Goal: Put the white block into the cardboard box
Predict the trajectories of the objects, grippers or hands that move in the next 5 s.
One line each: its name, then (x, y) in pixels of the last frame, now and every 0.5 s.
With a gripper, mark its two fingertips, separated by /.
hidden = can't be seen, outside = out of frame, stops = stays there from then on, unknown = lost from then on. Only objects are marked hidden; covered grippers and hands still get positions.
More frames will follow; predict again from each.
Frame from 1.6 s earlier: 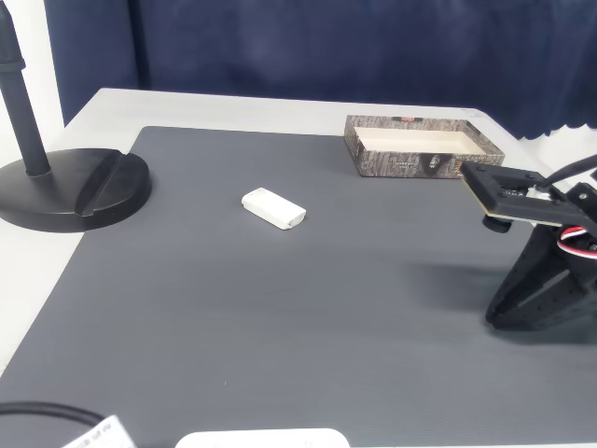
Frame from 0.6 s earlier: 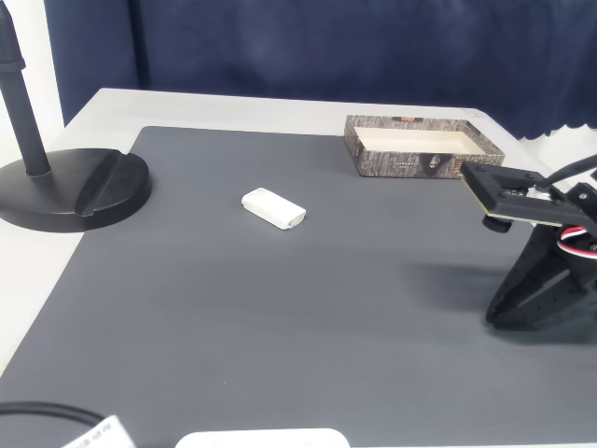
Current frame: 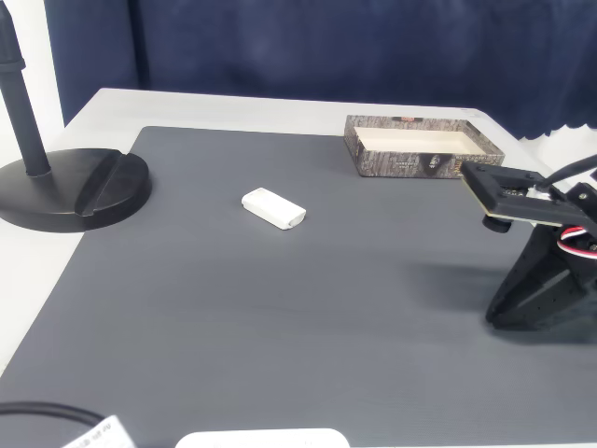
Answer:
black robot gripper: (494, 326)/(488, 319) (497, 321)/(491, 315) (501, 317)/(493, 310) (504, 313)/(496, 306) (442, 271)/(436, 265) (379, 229)/(376, 223) (317, 188)/(315, 182) (297, 183)/(295, 178) (277, 179)/(275, 174) (274, 181)/(272, 175) (270, 182)/(270, 177)

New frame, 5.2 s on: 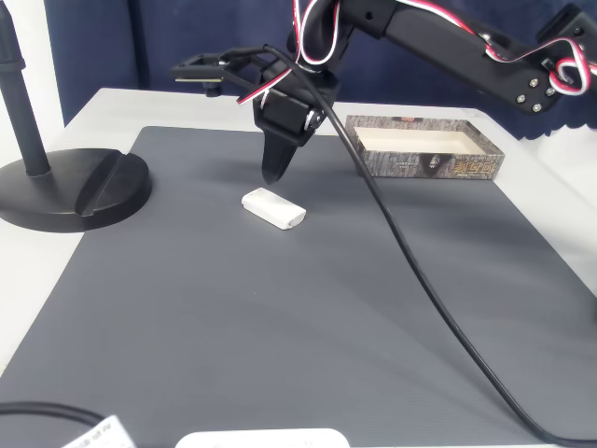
black robot gripper: (269, 183)/(269, 177) (272, 185)/(276, 183) (275, 187)/(282, 186) (276, 186)/(286, 185) (274, 187)/(289, 184) (259, 195)/(291, 180) (256, 200)/(292, 182) (256, 204)/(292, 186) (255, 208)/(291, 190) (254, 212)/(289, 194) (254, 216)/(287, 198)

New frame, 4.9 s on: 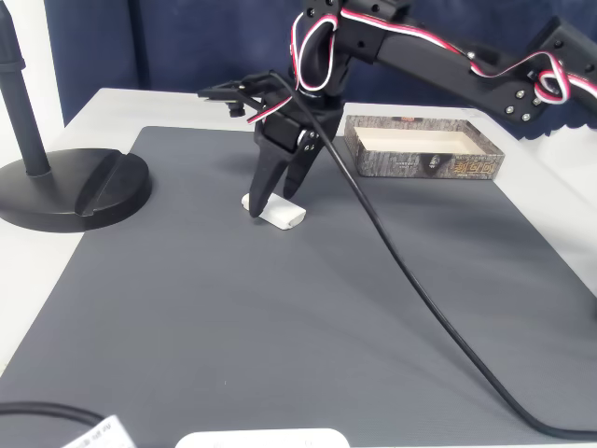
white block: (273, 208) (273, 208) (274, 208) (274, 208) (275, 207) (289, 193) (313, 170) (337, 147) (383, 132) (428, 117) (443, 114)
black robot gripper: (254, 216)/(287, 198) (255, 218)/(288, 200) (257, 219)/(288, 201) (259, 218)/(286, 200) (261, 218)/(285, 200) (277, 203)/(299, 185) (302, 178)/(322, 161) (327, 154)/(346, 137) (374, 139)/(387, 123) (420, 124)/(428, 108) (436, 121)/(440, 105)

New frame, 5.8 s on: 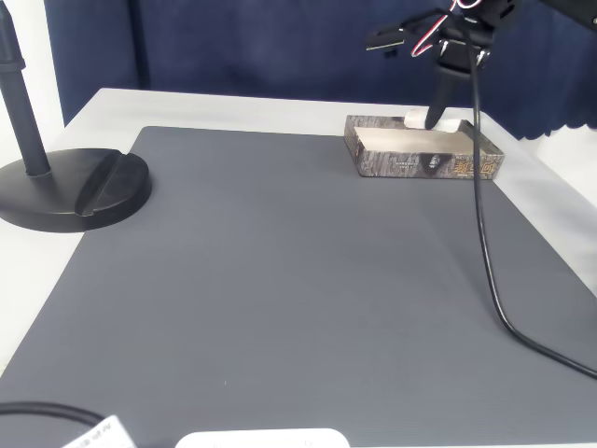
white block: (432, 120) (430, 124) (422, 133) (414, 138) (410, 141) (408, 145) (407, 149) stops
black robot gripper: (428, 129)/(431, 113) (430, 133)/(425, 115) (423, 142)/(415, 122) (415, 148)/(408, 128) (411, 150)/(405, 129) (413, 152)/(401, 130) (415, 154)/(396, 130) (410, 124)/(399, 101) (412, 92)/(405, 79) (418, 98)/(411, 90) (424, 128)/(418, 121)

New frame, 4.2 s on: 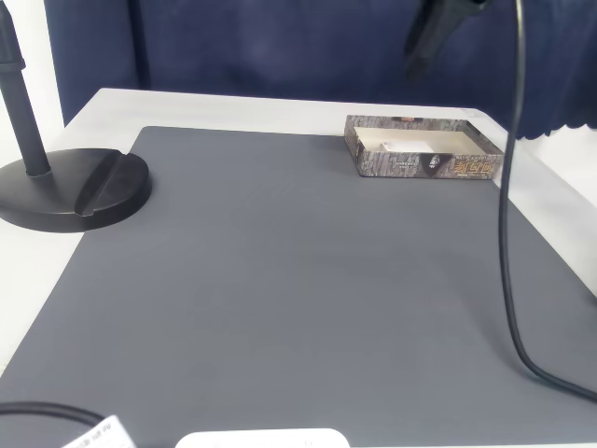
black robot gripper: (414, 79)/(408, 71) (420, 110)/(414, 102) (439, 153)/(432, 146) (505, 248)/(495, 241) (495, 266)/(486, 258) (485, 283)/(477, 276) (481, 305)/(473, 297) (481, 320)/(474, 312) (487, 323)/(480, 315) (493, 326)/(486, 318) (494, 326)/(486, 319)

